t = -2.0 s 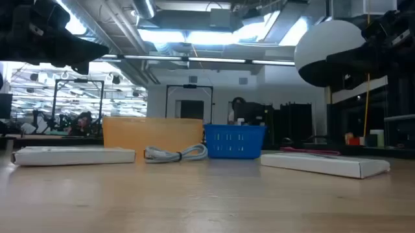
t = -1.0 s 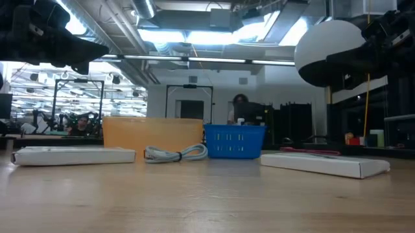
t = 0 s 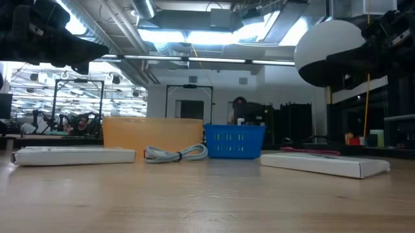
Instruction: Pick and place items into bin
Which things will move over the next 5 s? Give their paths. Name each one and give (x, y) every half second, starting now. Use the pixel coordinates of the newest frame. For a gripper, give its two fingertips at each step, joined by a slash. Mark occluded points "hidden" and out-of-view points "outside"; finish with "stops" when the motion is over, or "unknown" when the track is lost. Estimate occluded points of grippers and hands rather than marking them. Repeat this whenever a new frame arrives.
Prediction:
robot's left gripper: (108, 51)/(108, 51) (108, 51)/(108, 51) (108, 51)/(108, 51) (108, 51)/(108, 51) (108, 51)/(108, 51) (108, 51)/(108, 51) (108, 51)/(108, 51) (108, 52)/(108, 52) (113, 58)/(113, 57) (111, 61)/(111, 61) (114, 59)/(114, 59)
robot's right gripper: (327, 60)/(327, 60) (327, 60)/(327, 60) (327, 60)/(327, 60) (327, 60)/(327, 60) (327, 60)/(327, 60) (327, 60)/(327, 60) (327, 60)/(327, 60) (327, 59)/(327, 59) (327, 61)/(327, 61) (326, 57)/(326, 57) (313, 58)/(313, 58)

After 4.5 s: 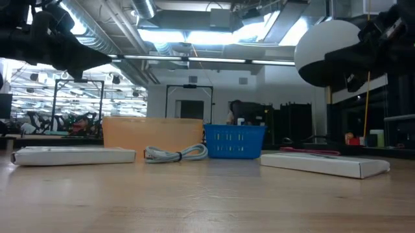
red coiled cable: (310, 151) (310, 151) (310, 151) (310, 151) (310, 151) (310, 151) (310, 151) (310, 151) (311, 151) (311, 141) (289, 99)
robot's left gripper: (111, 61)/(111, 61) (114, 59)/(114, 59) (119, 58)/(119, 58) (121, 62)/(121, 62) (122, 63)/(122, 62) (122, 63)/(122, 63) (122, 63)/(122, 63) (122, 63)/(122, 63) (121, 64)/(122, 64) (122, 64)/(122, 64) (123, 61)/(123, 61)
robot's right gripper: (326, 57)/(326, 57) (313, 58)/(313, 58) (306, 69)/(306, 69) (314, 88)/(314, 88) (315, 108)/(318, 109) (312, 129)/(319, 128) (305, 146)/(313, 144) (308, 159)/(316, 156) (313, 159)/(314, 158) (315, 144)/(315, 144) (290, 99)/(290, 99)

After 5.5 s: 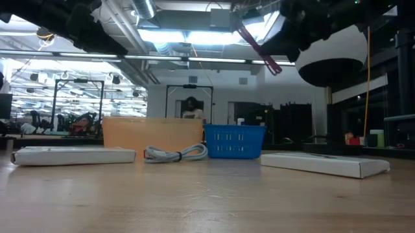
red coiled cable: (257, 47) (234, 46) (223, 42) (219, 36) (215, 30) (215, 25) (211, 26) (185, 45) (169, 71) hidden hidden
robot's left gripper: (127, 53)/(127, 53) (133, 37)/(133, 37) (148, 31)/(148, 28) (179, 30)/(180, 23) (207, 28)/(209, 21) (218, 20)/(217, 12) (213, 16)/(213, 15) (181, 46)/(181, 45) (168, 84)/(168, 83) (169, 101)/(170, 101) (167, 117)/(168, 117)
robot's right gripper: (258, 52)/(258, 52) (233, 41)/(233, 41) (222, 44)/(222, 44) (221, 37)/(221, 37) (215, 28)/(215, 28) (215, 26)/(215, 26) (215, 26)/(215, 26) (222, 41)/(221, 44) (244, 55)/(244, 56) (243, 60)/(243, 60) (244, 60)/(244, 60)

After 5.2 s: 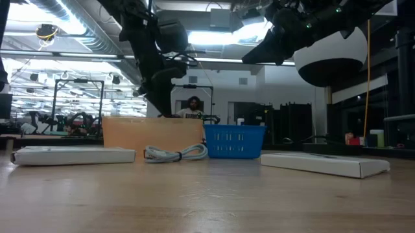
robot's left gripper: (167, 116)/(168, 116) (167, 106)/(168, 105) (163, 69)/(164, 68) (153, 72)/(153, 72) (143, 72)/(145, 73) (140, 85)/(142, 85) (145, 87)/(147, 88) (148, 85)/(150, 85) (144, 87)/(148, 88) (143, 96)/(151, 97) (138, 114)/(147, 115)
robot's right gripper: (244, 60)/(244, 60) (244, 60)/(244, 60) (244, 62)/(244, 62) (250, 71)/(250, 71) (250, 69)/(250, 69) (244, 59)/(244, 59) (246, 67)/(246, 67) (246, 68)/(246, 68) (248, 73)/(248, 73) stops

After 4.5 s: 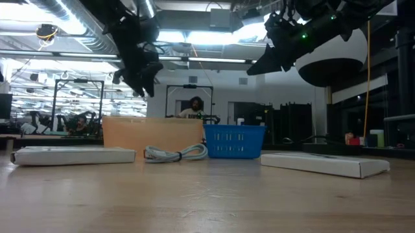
orange plastic bin: (152, 137) (152, 137) (152, 137) (152, 136) (148, 134) (132, 129) (135, 136) stops
small pink item: hidden hidden hidden hidden hidden hidden hidden hidden (141, 105) (144, 64) (146, 52)
robot's left gripper: (143, 96)/(151, 97) (138, 114)/(147, 115) (137, 132)/(147, 132) (137, 135)/(147, 135) (137, 142)/(148, 142) (138, 142)/(146, 142) (138, 142)/(146, 142) (140, 133)/(148, 133) (139, 103)/(146, 102) (140, 66)/(146, 63) (146, 53)/(145, 46)

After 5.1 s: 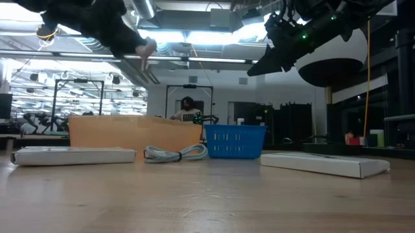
small pink item: (147, 50) (154, 46) (176, 65) (198, 78) (219, 90) (221, 105) (224, 120) hidden hidden hidden hidden
robot's left gripper: (147, 49)/(145, 42) (156, 49)/(154, 42) (177, 69)/(177, 64) (205, 79)/(205, 76) (219, 90)/(220, 88) (220, 98)/(222, 97) (221, 119)/(223, 119) (222, 120)/(224, 120) (208, 89)/(209, 88) (165, 75)/(165, 75) (123, 87)/(123, 87)

